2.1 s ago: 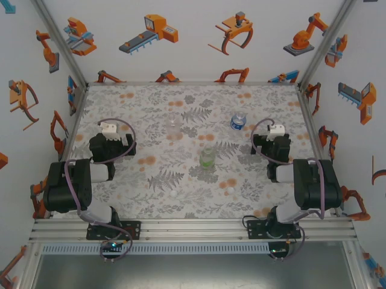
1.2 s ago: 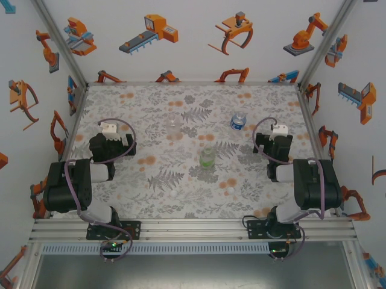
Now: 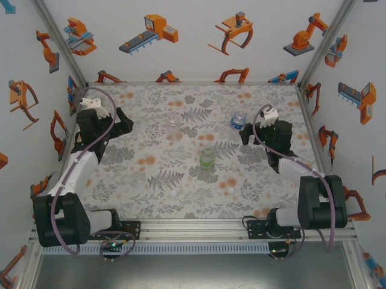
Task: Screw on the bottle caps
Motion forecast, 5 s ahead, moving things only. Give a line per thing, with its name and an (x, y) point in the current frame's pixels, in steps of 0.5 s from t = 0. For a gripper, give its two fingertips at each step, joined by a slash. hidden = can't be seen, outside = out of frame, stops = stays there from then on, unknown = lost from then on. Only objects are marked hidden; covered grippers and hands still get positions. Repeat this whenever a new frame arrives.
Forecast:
clear bottle with blue label: (238, 123) (238, 123) (238, 123) (238, 123) (232, 117) (219, 115) (204, 119) (196, 120) (194, 118) (188, 118) (183, 117)
robot's left gripper: (110, 118)/(128, 113) (111, 115)/(130, 112) (110, 124)/(131, 124) (112, 125)/(133, 126) (119, 120)/(138, 122) (130, 114)/(147, 121) (171, 112)/(182, 129) (194, 114)/(201, 131) (199, 114)/(203, 128) (199, 115)/(202, 127) (181, 112)/(185, 124)
robot's right gripper: (242, 124)/(259, 120) (231, 116)/(246, 112) (231, 113)/(241, 110) (231, 111)/(241, 108) (225, 104)/(235, 99) (210, 101)/(220, 96) (192, 103)/(202, 99) (188, 105)/(199, 102) (189, 102)/(199, 99) (189, 103)/(201, 99) (209, 102)/(225, 94)

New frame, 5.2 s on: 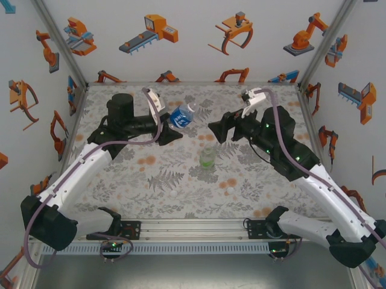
white and blue bottle cap: (230, 190) (230, 190) (230, 190) (230, 190) (230, 190) (232, 183) (232, 160) (230, 146) stops
robot's left gripper: (179, 116)/(184, 128) (174, 118)/(179, 130) stops
robot's right gripper: (213, 114)/(229, 106) (224, 150)/(238, 148) (230, 167)/(241, 168) (226, 178)/(237, 179) (227, 181)/(235, 182) (229, 177)/(235, 178) (230, 146)/(236, 146) (225, 137)/(231, 137) stops

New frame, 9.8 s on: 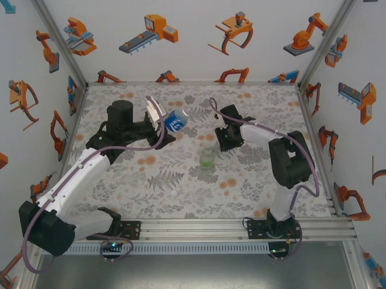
clear bottle with blue label: (175, 122) (175, 122) (176, 122) (176, 124) (181, 136) (183, 145) (183, 148) (183, 148) stops
white and blue bottle cap: (226, 149) (226, 149) hidden hidden (207, 143) (207, 143) (207, 143) (208, 142) (205, 145) (203, 145) (202, 148)
robot's left gripper: (172, 120)/(178, 131) (172, 120)/(178, 131) (173, 120)/(179, 132) (173, 121)/(179, 133) (179, 129)/(182, 142) (184, 141)/(184, 156) (185, 143)/(184, 158) (185, 142)/(184, 158) (184, 142)/(184, 158) (184, 142)/(184, 158) (184, 145)/(183, 160)
robot's right gripper: (219, 142)/(225, 140) (219, 142)/(225, 140) (219, 143)/(225, 141) (221, 136)/(227, 134) (203, 136)/(206, 130) (206, 143)/(208, 134) (204, 145)/(205, 135) (206, 143)/(207, 134) (203, 148)/(203, 138) (201, 148)/(200, 138) (199, 153)/(197, 143)

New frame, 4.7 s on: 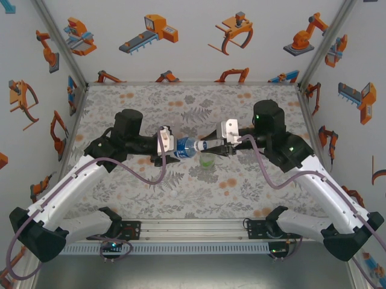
clear bottle with blue label: (183, 148) (182, 152) (182, 156) (183, 158) (182, 158) (179, 153) (177, 144) (177, 144) (180, 144) (182, 145) (183, 146)
white and blue bottle cap: (202, 145) (201, 149) (201, 153) (202, 157) (201, 157) (198, 152) (194, 143) (194, 142) (196, 142) (199, 143) (201, 143)
robot's left gripper: (184, 142)/(184, 158) (184, 146)/(183, 161) (184, 152)/(182, 167) (187, 154)/(183, 168) (186, 157)/(182, 170) (182, 147)/(180, 162) (180, 139)/(179, 154) (178, 139)/(179, 153) (182, 139)/(182, 153) (184, 140)/(184, 154) (185, 141)/(185, 155)
robot's right gripper: (200, 149)/(199, 139) (199, 155)/(197, 145) (199, 162)/(196, 152) (200, 165)/(198, 155) (200, 169)/(197, 159) (192, 151)/(194, 143) (193, 132)/(197, 130) (195, 130)/(199, 134) (196, 129)/(201, 135) (196, 125)/(205, 133) (208, 121)/(220, 121)

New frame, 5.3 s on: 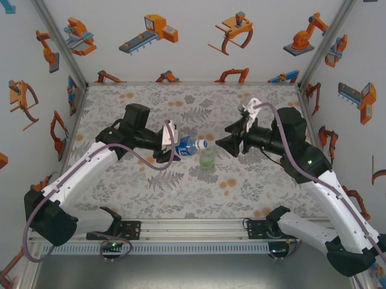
robot's right gripper: (216, 132)/(223, 121) (205, 151)/(207, 135) (202, 150)/(203, 138) (199, 143)/(200, 135) (203, 127)/(207, 130) (204, 121)/(213, 124) (205, 138)/(210, 122) (201, 153)/(201, 138) (200, 149)/(201, 139) (200, 135)/(203, 131) (203, 130)/(207, 132)

